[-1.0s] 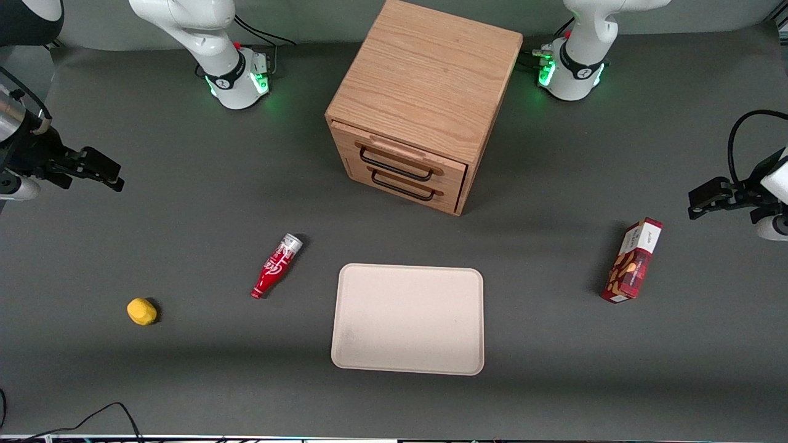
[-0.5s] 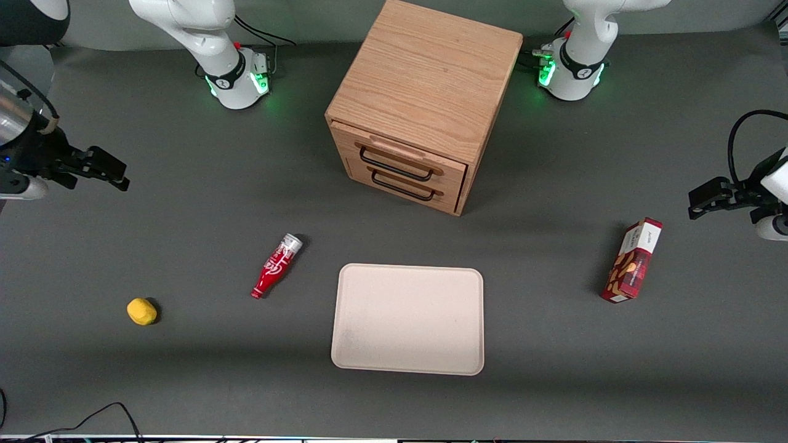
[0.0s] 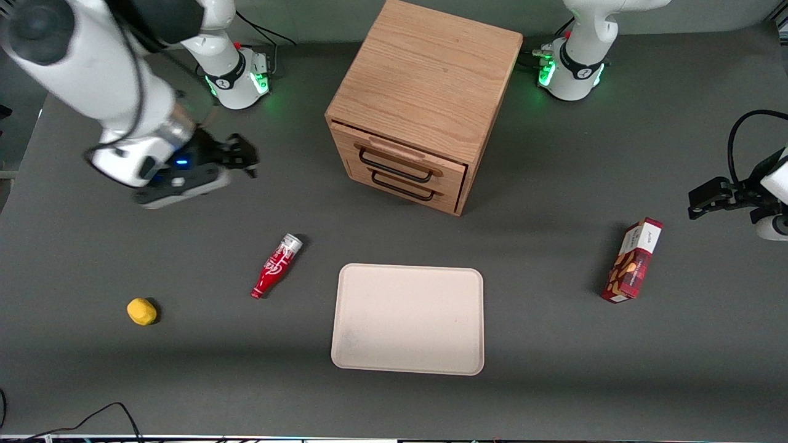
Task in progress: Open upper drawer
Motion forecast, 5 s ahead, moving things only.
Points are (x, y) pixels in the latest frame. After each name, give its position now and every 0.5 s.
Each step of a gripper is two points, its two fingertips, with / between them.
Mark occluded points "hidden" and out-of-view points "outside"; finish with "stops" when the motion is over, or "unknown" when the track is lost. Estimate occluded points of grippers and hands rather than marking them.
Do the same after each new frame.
upper wooden drawer with black handle: (414, 121) (412, 124) (412, 124) (412, 124) (407, 136) (397, 157) (387, 178) (381, 190) (378, 195) stops
left gripper: (255, 174)/(256, 151) (361, 154)/(346, 134) (383, 158)/(367, 142) (404, 162)/(388, 150) (405, 177)/(388, 167) (389, 200)/(373, 191) (374, 224)/(357, 214) (363, 237)/(348, 226) (357, 242)/(342, 230) (318, 236)/(305, 221) (235, 214)/(225, 194)

